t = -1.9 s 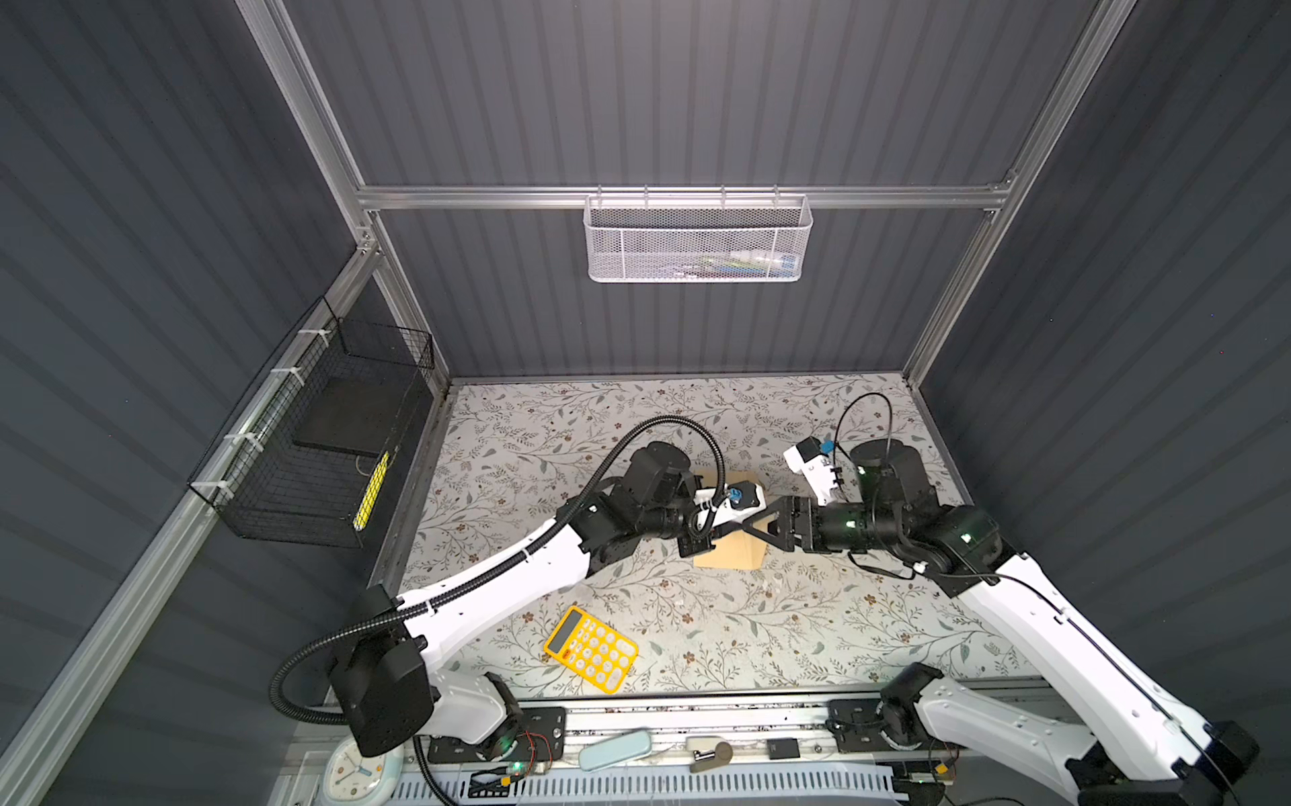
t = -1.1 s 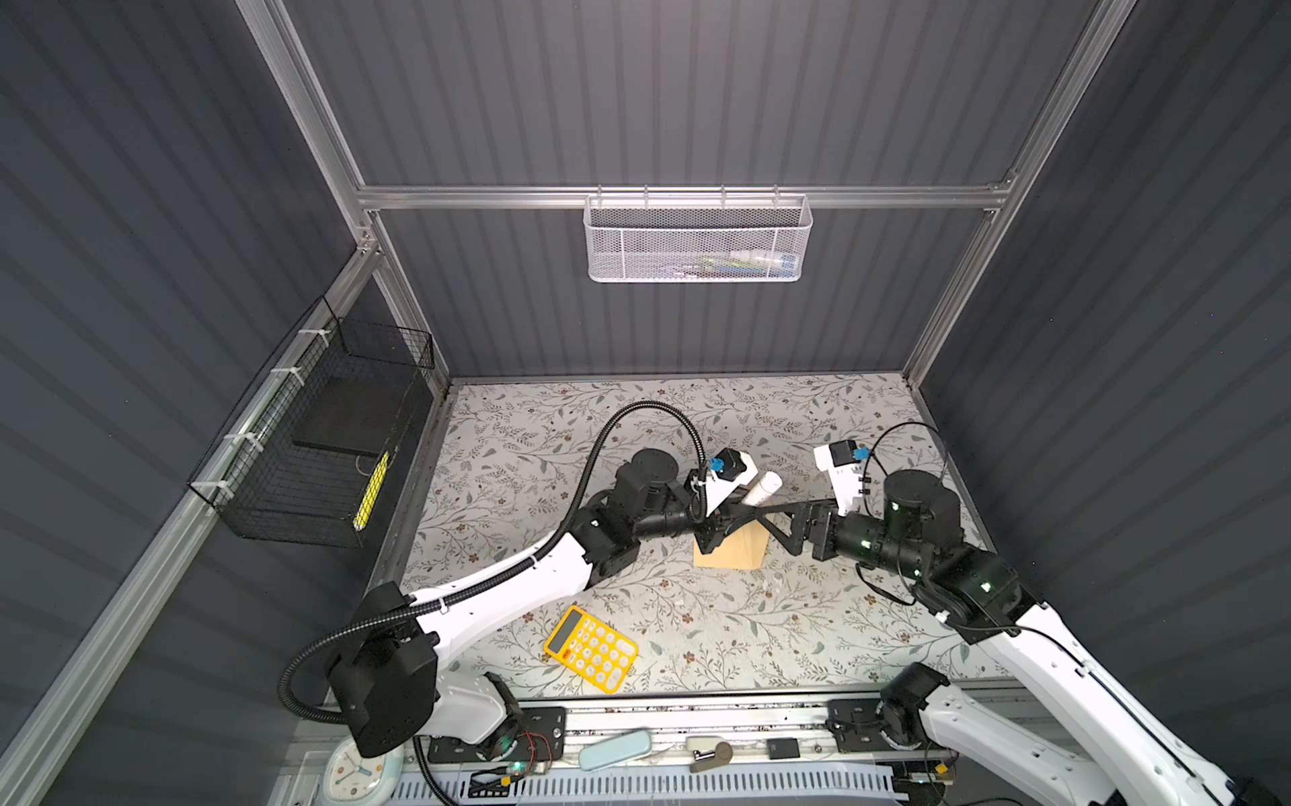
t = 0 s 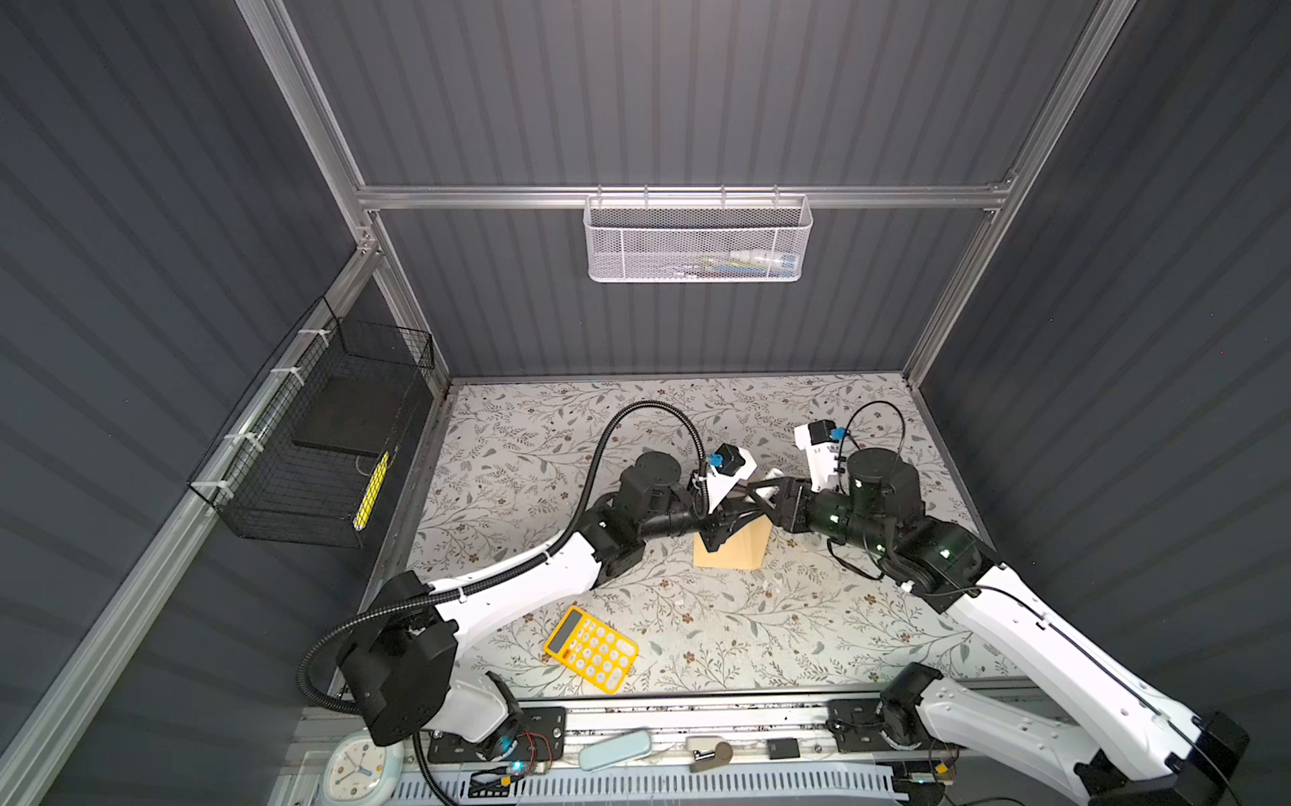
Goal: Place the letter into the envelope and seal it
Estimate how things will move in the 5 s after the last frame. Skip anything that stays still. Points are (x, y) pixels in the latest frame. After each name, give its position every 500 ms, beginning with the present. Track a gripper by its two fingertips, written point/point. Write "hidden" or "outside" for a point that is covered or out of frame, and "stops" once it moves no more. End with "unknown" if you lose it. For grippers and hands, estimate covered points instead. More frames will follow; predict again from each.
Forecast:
white glue stick: (762, 490) (762, 485) (751, 479) (742, 472) hidden hidden hidden hidden hidden hidden hidden
robot's left gripper: (762, 498)/(768, 509) (751, 486)/(774, 519) (675, 482)/(718, 509) (688, 534)/(709, 540) (702, 552)/(707, 552) (708, 554)/(710, 554) stops
robot's right gripper: (745, 485)/(757, 485) (750, 475)/(759, 475) (745, 457)/(756, 456) (732, 450)/(743, 448) (734, 451)/(745, 450) (735, 456)/(746, 456) (735, 459)/(746, 460) (734, 465)/(744, 466) (730, 474)/(740, 474) (727, 482)/(738, 483) (720, 497)/(731, 498)

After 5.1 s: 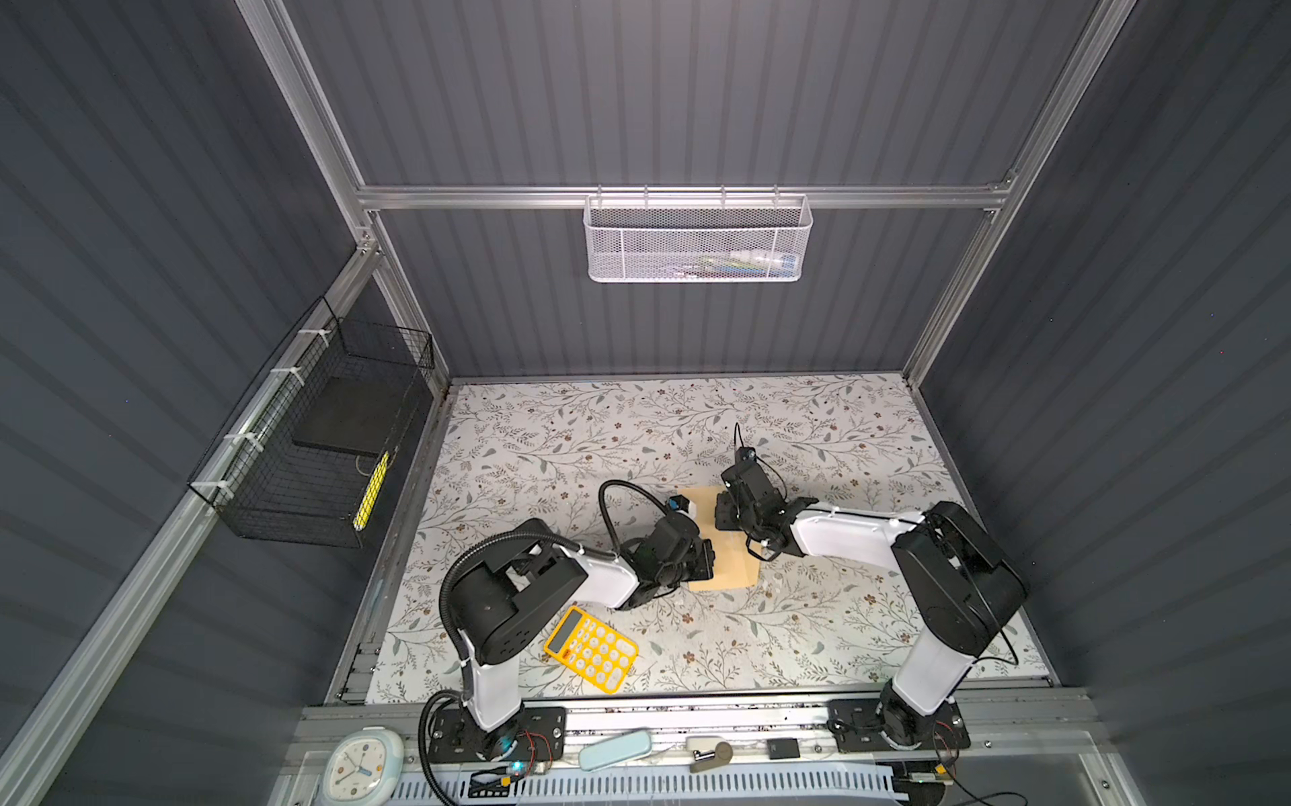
robot's left gripper: (712, 555)/(712, 555) (711, 555)/(711, 555) (710, 559)/(710, 559) (715, 548)/(720, 548) (695, 585)/(697, 585) (690, 590)/(691, 590) (686, 584)/(686, 584) (683, 580)/(684, 580) (685, 574)/(685, 574) stops
robot's right gripper: (719, 503)/(729, 503) (719, 509)/(729, 509) (718, 492)/(729, 493) (714, 491)/(724, 491) (713, 490)/(724, 489) (715, 501)/(726, 499) (716, 509)/(727, 507) (717, 514)/(727, 512) stops

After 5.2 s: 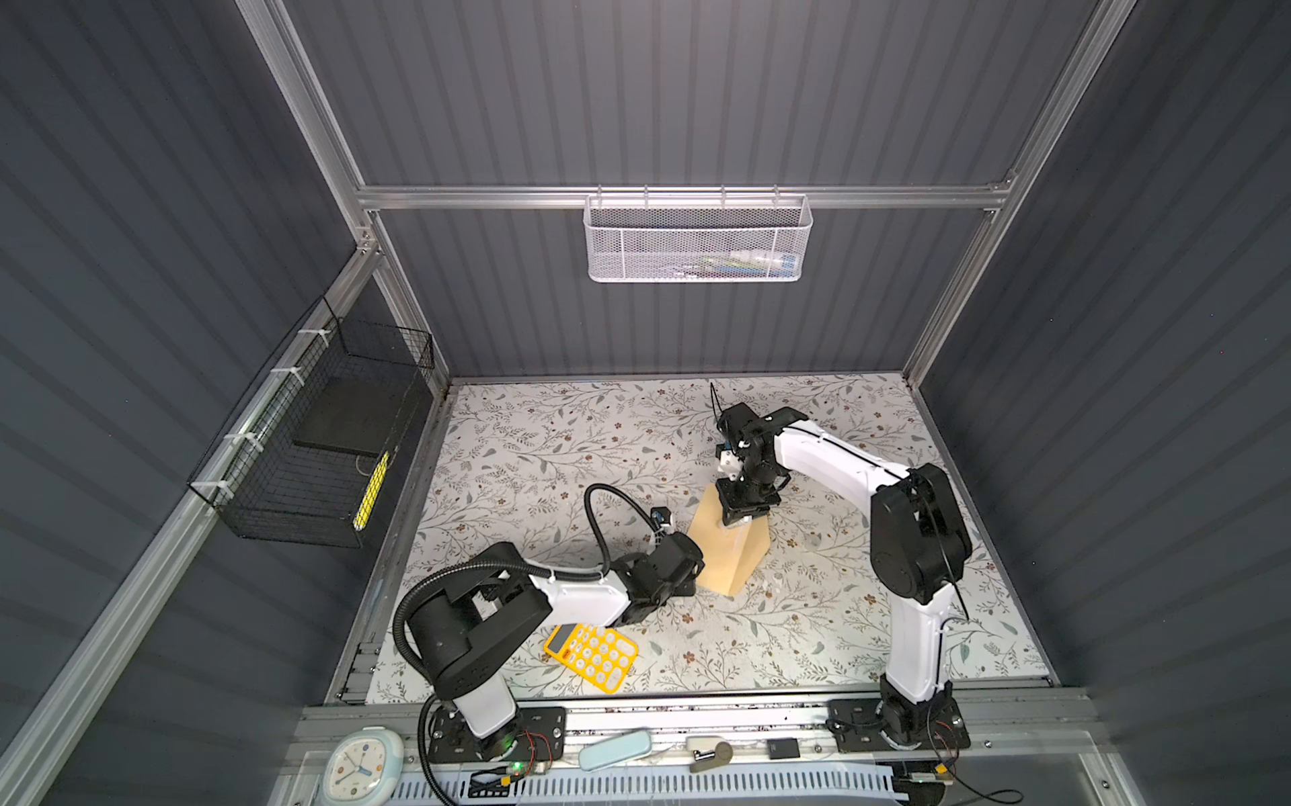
white glue stick: (740, 518) (745, 526) (746, 534) (744, 542) (742, 545) (745, 545) (745, 555) (742, 571) (738, 574) (747, 542) (750, 491)
robot's left gripper: (679, 564)/(680, 564) (690, 559)/(694, 559) (696, 579)/(697, 579) (699, 581)/(700, 581) (698, 579)/(698, 579) (697, 579)/(698, 579) (697, 579)/(698, 579) (697, 578)/(698, 578) (697, 578)/(698, 578) (697, 578)/(698, 578) (701, 528)/(733, 527)
robot's right gripper: (723, 521)/(734, 519) (729, 533)/(739, 532) (728, 538)/(739, 537) (725, 548)/(735, 546) (721, 556)/(731, 554) (726, 549)/(736, 548) (727, 563)/(737, 562) (721, 580)/(732, 578) (715, 588)/(726, 587) (720, 542)/(730, 542) (737, 484)/(747, 484)

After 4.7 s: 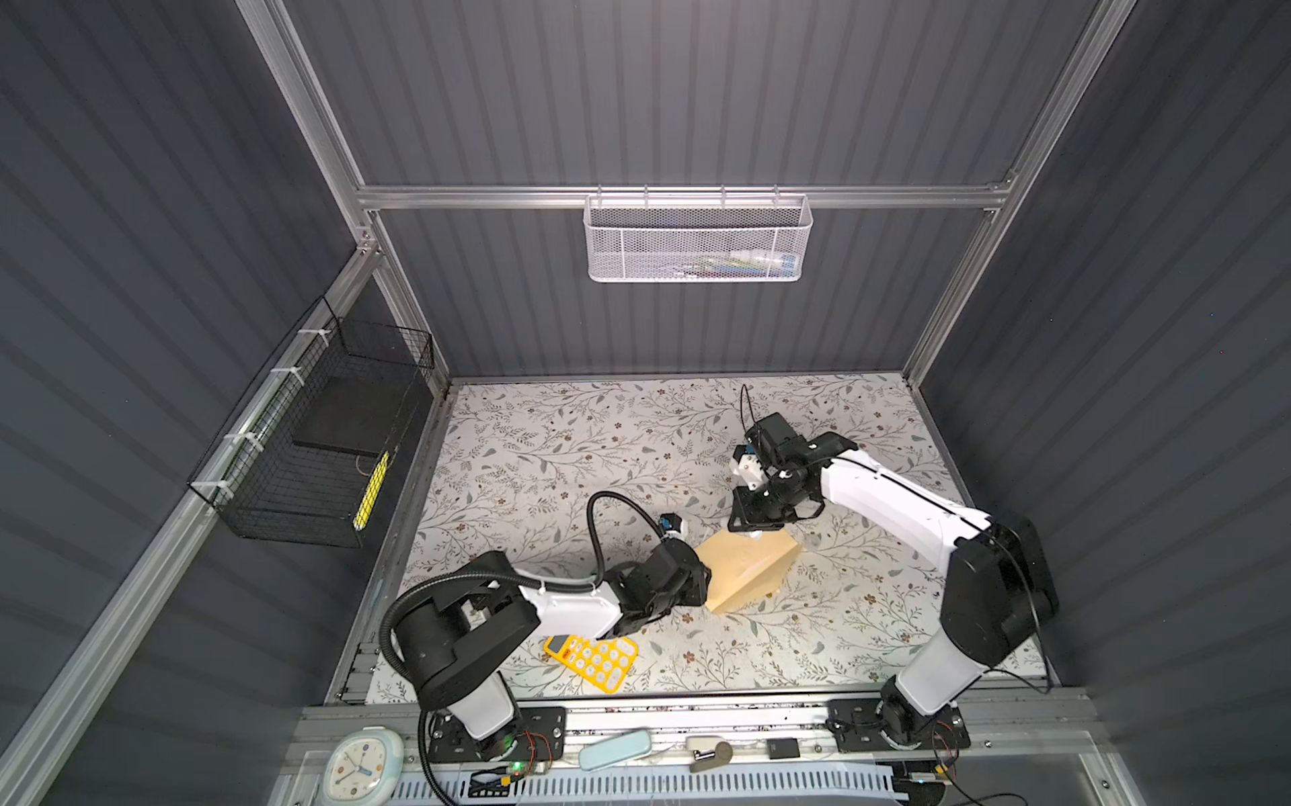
white glue stick: (752, 526) (748, 467) (748, 457) (745, 465) (738, 478) (731, 489) (710, 501) (661, 543) (633, 567) stops
robot's left gripper: (690, 573)/(709, 573) (690, 505)/(723, 497) (711, 475)/(726, 455) (725, 468)/(735, 449) (732, 466)/(738, 453) (735, 464)/(738, 458) (701, 472)/(706, 466) (660, 507)/(671, 506) (630, 551)/(641, 552) (624, 548)/(648, 552) (625, 518)/(659, 520)
robot's right gripper: (728, 525)/(738, 524) (742, 469)/(752, 468) (742, 457)/(750, 454) (736, 459)/(744, 456) (730, 474)/(737, 471) (728, 480)/(738, 476) (734, 488)/(769, 473) (752, 521)/(794, 521) (759, 575)/(803, 582) stops

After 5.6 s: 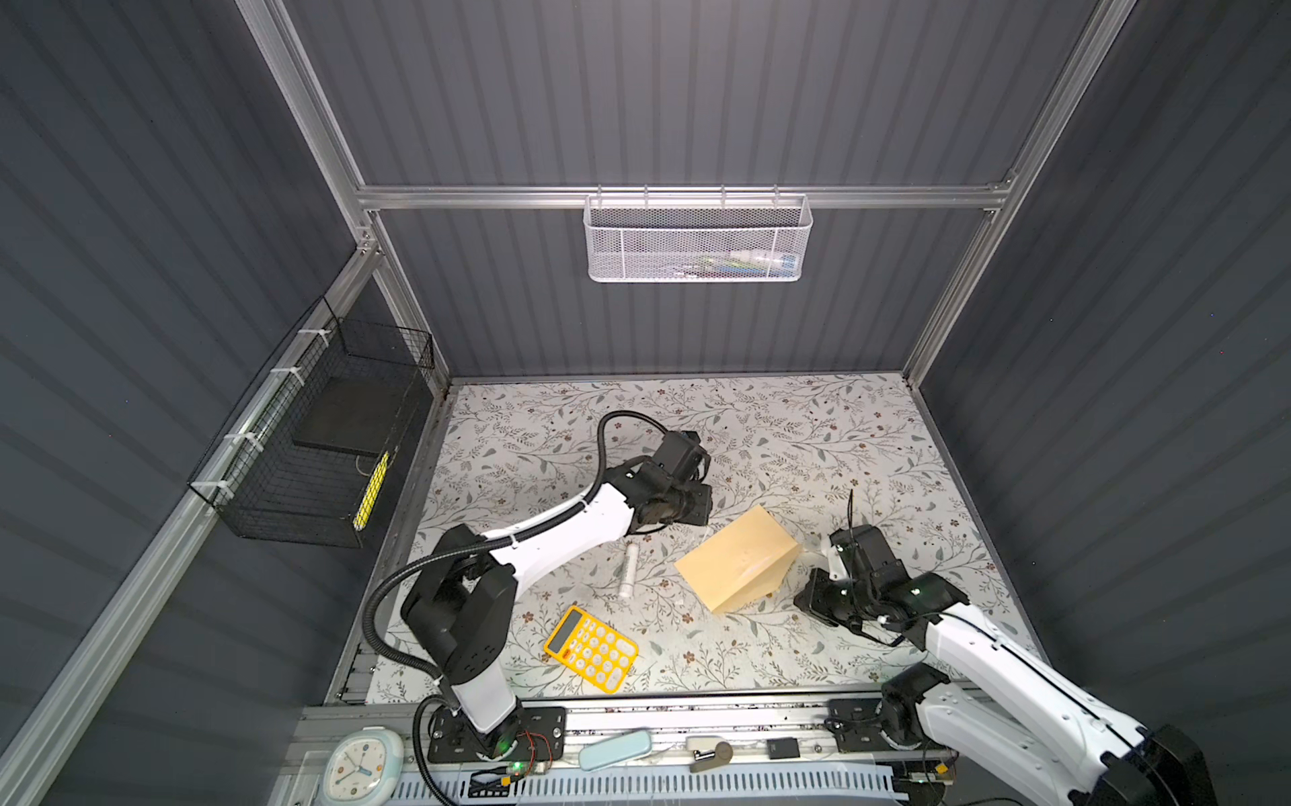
robot's left gripper: (693, 503)/(710, 506) (709, 535)/(712, 535) (714, 540)/(716, 541) (718, 538)/(719, 539) (720, 537)/(722, 538) (723, 538)/(726, 538) (731, 531)/(735, 531) (725, 585)/(727, 585) (709, 603)/(710, 603) stops
robot's right gripper: (793, 598)/(793, 598) (777, 589)/(777, 590) (764, 578)/(764, 578) (750, 559)/(750, 559) (742, 560)/(742, 560) (740, 558)/(740, 558) (740, 558)/(740, 558) (740, 558)/(740, 558) (740, 557)/(740, 558) (734, 560)/(734, 560) (714, 582)/(714, 582)

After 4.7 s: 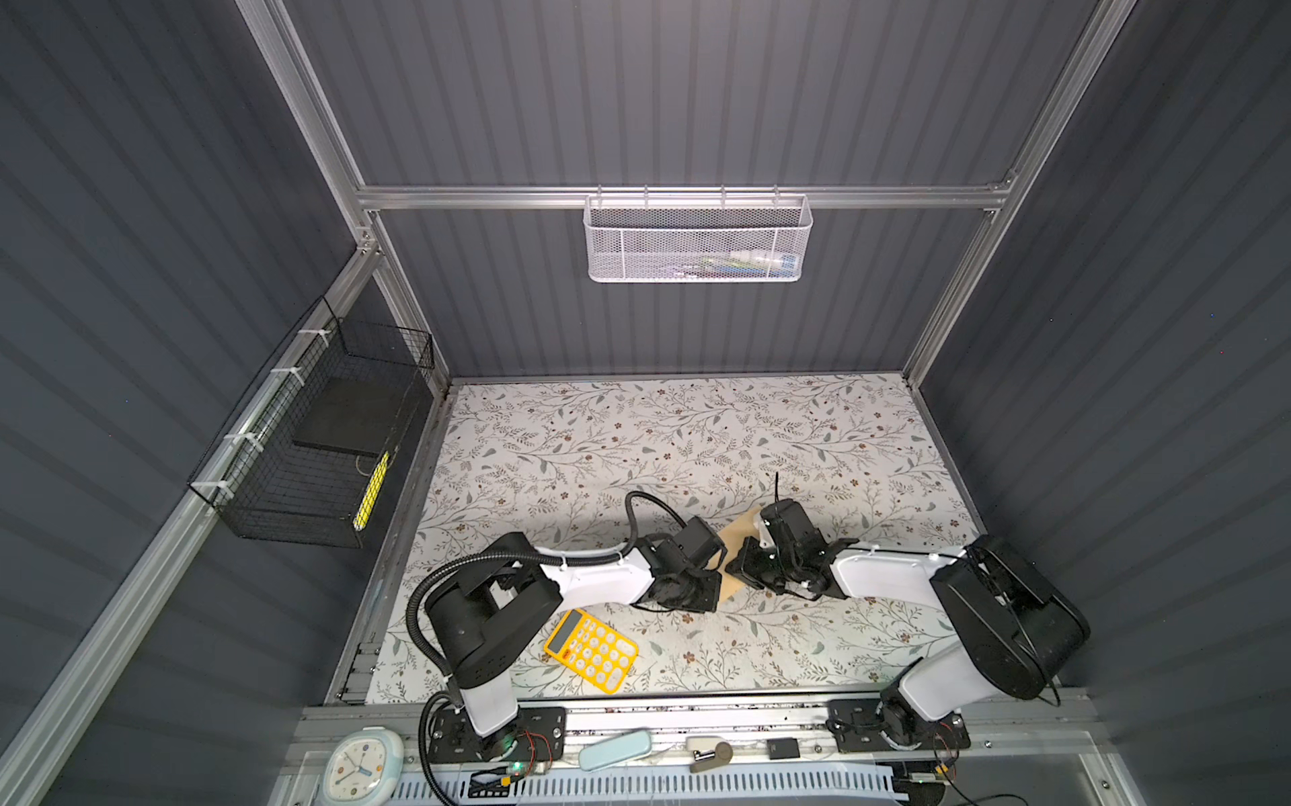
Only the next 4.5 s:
robot's left gripper: (710, 603)/(711, 603) (711, 602)/(712, 602) (712, 602)/(712, 602) (715, 601)/(715, 601) (716, 601)/(718, 601) (753, 561)/(758, 561) (735, 567)/(737, 567) (737, 556)/(740, 557) stops
robot's right gripper: (725, 567)/(725, 567) (712, 592)/(712, 592) (719, 583)/(719, 583) (740, 553)/(740, 554) (747, 546)/(747, 546) (748, 546)/(748, 546) (749, 546)/(749, 546) (749, 547)/(749, 547) (765, 547)/(766, 547) (787, 540)/(787, 540)

